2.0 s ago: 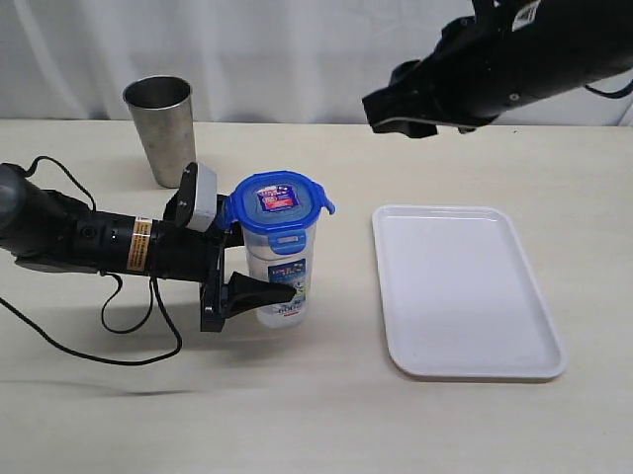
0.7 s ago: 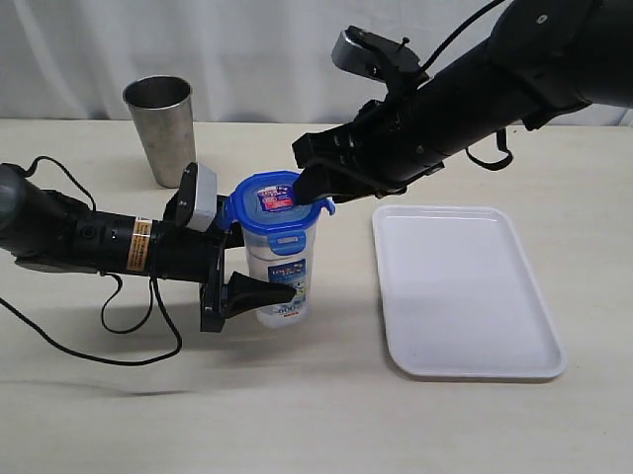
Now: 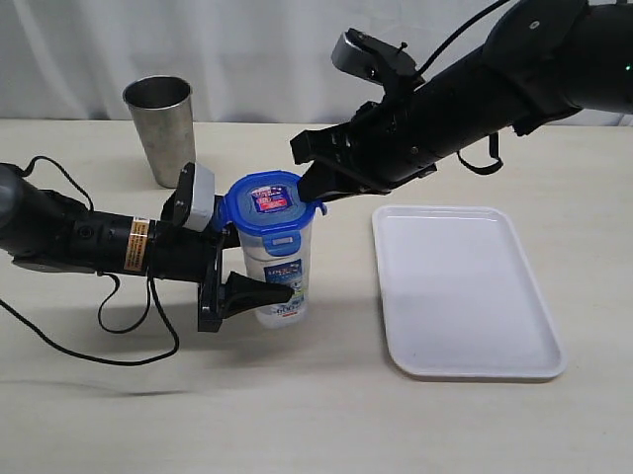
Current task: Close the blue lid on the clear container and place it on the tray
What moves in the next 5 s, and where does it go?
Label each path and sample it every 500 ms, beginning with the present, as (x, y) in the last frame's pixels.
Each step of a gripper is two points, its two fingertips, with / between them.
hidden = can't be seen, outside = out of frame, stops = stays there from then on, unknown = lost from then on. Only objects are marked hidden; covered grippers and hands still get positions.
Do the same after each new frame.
robot's left gripper: (290, 246)/(295, 298) (288, 245)/(293, 296) (287, 246)/(292, 297) (289, 247)/(293, 298) (290, 247)/(294, 298) (290, 247)/(294, 298) (290, 247)/(294, 298) (289, 246)/(294, 296) (284, 239)/(293, 287) (281, 237)/(290, 284) (286, 238)/(294, 287)
robot's right gripper: (299, 200)/(316, 200) (288, 212)/(314, 214) (277, 217)/(299, 222) (286, 210)/(321, 212) (302, 200)/(337, 192) (277, 164)/(300, 132) (266, 244)/(264, 196) (284, 252)/(279, 208) (276, 254)/(270, 216) (252, 259)/(244, 225) (253, 268)/(248, 221)

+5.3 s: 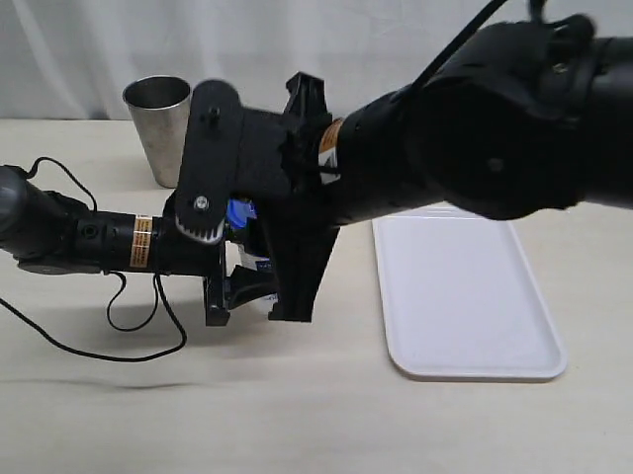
clear plastic container: (267, 251) (265, 244) (266, 247) (267, 251) (265, 253) (263, 255) (261, 257) (258, 262) (267, 259) (265, 250) (263, 245)
blue snap-lock lid: (266, 202) (267, 238) (268, 242) (270, 248) (267, 250) (265, 253) (262, 257) (259, 265) (271, 262) (268, 247) (264, 239)
robot's left gripper: (290, 232)/(297, 283) (295, 224)/(294, 285) (295, 224)/(293, 285) (295, 228)/(292, 289) (295, 230)/(292, 291) (295, 232)/(292, 294) (295, 232)/(292, 293) (295, 237)/(290, 301) (295, 232)/(293, 295) (295, 218)/(299, 279) (295, 225)/(297, 286)
robot's right gripper: (242, 240)/(245, 188) (255, 190)/(271, 155) (260, 226)/(267, 189) (265, 235)/(271, 201) (261, 239)/(267, 210) (257, 244)/(263, 218) (256, 252)/(261, 227) (248, 263)/(253, 245) (258, 245)/(269, 213) (255, 201)/(271, 155) (259, 235)/(271, 197)

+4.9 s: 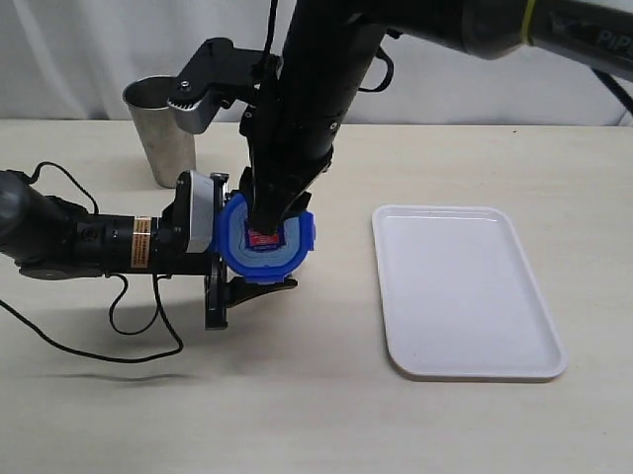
clear plastic container: (264, 243) (264, 250) (270, 244) (277, 227) (275, 219) (275, 219) (274, 220) (273, 220) (271, 220) (274, 214) (285, 198)
blue snap-lock lid: (265, 235) (266, 247) (285, 235) (309, 201) (305, 184) (305, 185) (304, 185) (297, 183) (286, 179) (283, 168) (291, 147)
robot's left gripper: (295, 221)/(298, 283) (295, 230)/(294, 292) (293, 227)/(295, 287) (289, 215)/(297, 270) (282, 205)/(298, 253) (279, 208)/(295, 256) (278, 210)/(294, 257) (276, 211)/(292, 258) (280, 203)/(296, 251) (285, 203)/(300, 252) (287, 174)/(308, 220)
robot's right gripper: (258, 231)/(271, 191) (264, 246)/(274, 213) (282, 235)/(293, 203) (333, 196)/(346, 169) (259, 133)/(288, 119) (261, 182)/(290, 170) (259, 197)/(285, 178) (270, 208)/(291, 187) (228, 132)/(251, 112) (280, 65)/(284, 61) (383, 131)/(387, 130)

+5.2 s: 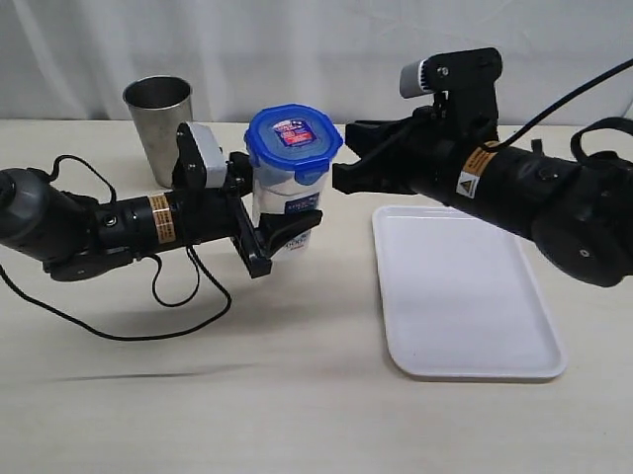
clear plastic container: (289, 192) (304, 188) (361, 192) (407, 189) (405, 163) (392, 143) (425, 154) (476, 178) (502, 207) (495, 234) (492, 235)
blue snap-lock lid: (294, 138) (297, 120) (379, 149) (449, 203) (455, 209) (438, 197) (461, 181) (502, 154) (519, 154) (513, 184) (509, 185)
robot's left gripper: (298, 171)/(322, 216) (320, 173)/(340, 209) (369, 183)/(388, 230) (449, 152)/(437, 211) (418, 135)/(376, 174) (436, 132)/(385, 164) (461, 169)/(437, 223) (514, 160)/(532, 221) (508, 191)/(540, 236) (504, 220)/(531, 267) (501, 221)/(529, 267)
robot's right gripper: (352, 133)/(356, 132) (397, 84)/(401, 83) outside outside stops

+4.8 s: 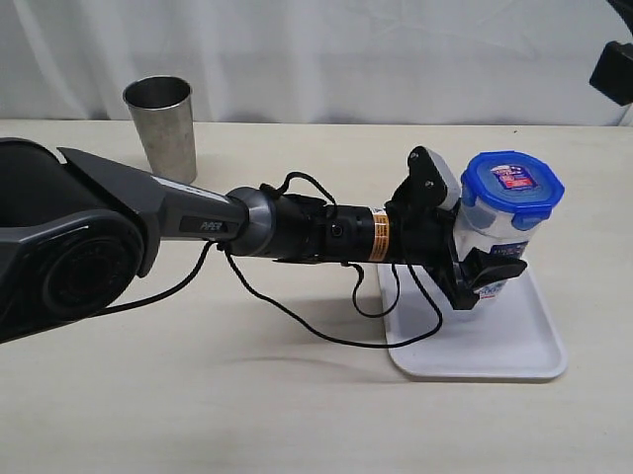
clear plastic container: (494, 233) (488, 238) (481, 243) stops
blue snap-lock lid: (512, 184) (504, 186) (496, 188) stops
robot's left gripper: (503, 221)/(531, 267) (489, 219)/(521, 269) (480, 222)/(510, 271) (449, 240)/(470, 288) (416, 244)/(431, 278) (419, 194)/(419, 194) (323, 113)/(323, 113) (199, 49)/(199, 49) outside outside outside

